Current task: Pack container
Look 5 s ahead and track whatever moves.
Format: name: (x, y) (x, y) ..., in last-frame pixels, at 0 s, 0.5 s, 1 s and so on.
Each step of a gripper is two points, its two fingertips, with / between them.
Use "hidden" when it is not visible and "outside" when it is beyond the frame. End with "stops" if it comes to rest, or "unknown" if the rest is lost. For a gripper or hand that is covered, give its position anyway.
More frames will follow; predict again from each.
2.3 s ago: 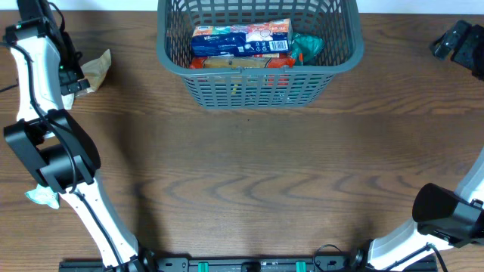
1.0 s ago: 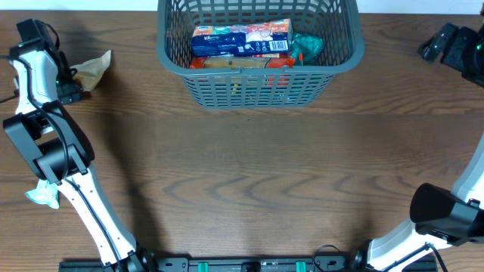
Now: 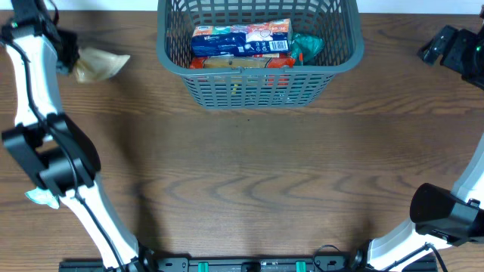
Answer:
beige paper pouch: (91, 64) (112, 27) hidden (241, 30) (231, 48) (225, 50) stops
robot's left gripper: (69, 54)/(69, 52) outside outside (247, 16)/(248, 19) (231, 5)/(250, 39) (85, 4)/(144, 22) (18, 128)/(78, 118) (36, 192)/(91, 182) (42, 170)/(89, 169) (24, 179)/(68, 177) (31, 184)/(70, 181)
robot's right gripper: (427, 54)/(470, 75) (425, 58)/(470, 77) (424, 59)/(470, 75) (424, 61)/(470, 76) (423, 63)/(470, 78) (423, 63)/(470, 77) (424, 61)/(471, 75) (424, 59)/(471, 73) (424, 59)/(471, 73) (426, 56)/(473, 69) (426, 56)/(473, 70)

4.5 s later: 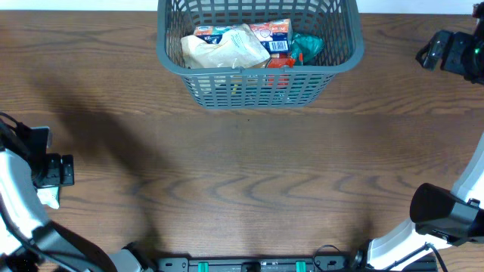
small light teal packet: (48, 183) (48, 183) (50, 182) (64, 151) (123, 64) hidden hidden hidden hidden (213, 23) (213, 23)
robot's left gripper: (23, 179)/(68, 176) (31, 183)/(70, 180) (44, 184)/(61, 182) (64, 162)/(71, 160) (109, 25)/(117, 26) outside (243, 15)/(245, 21) outside/(244, 30) outside/(168, 16) (42, 41)/(107, 57) (84, 112)/(135, 122)
robot's right gripper: (426, 56)/(473, 70) (426, 56)/(473, 70) (425, 57)/(471, 73) (422, 64)/(468, 79) (421, 68)/(467, 84) (419, 72)/(465, 87) (419, 72)/(465, 87) (420, 69)/(466, 85) (408, 14)/(450, 22) (401, 26)/(458, 30) (403, 79)/(462, 83)

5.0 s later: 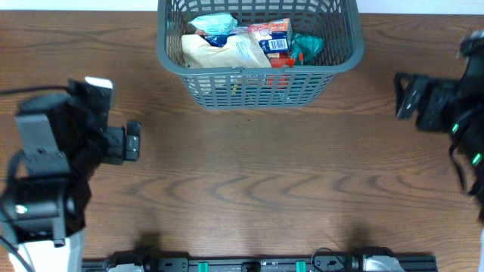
robot's left gripper: (84, 112)/(135, 122) (105, 127)/(147, 131) (100, 122)/(143, 123) (100, 122)/(143, 123) (100, 122)/(143, 123) (100, 122)/(143, 123) (100, 122)/(143, 123) (100, 122)/(143, 123) (101, 128)/(144, 129) (118, 138)/(162, 144) (134, 149)/(175, 157)
robot's right gripper: (403, 79)/(462, 83) (352, 137)/(396, 138) (344, 144)/(386, 144) (344, 144)/(386, 144) (351, 156)/(397, 155) (341, 150)/(384, 146) (330, 155)/(371, 149) stops

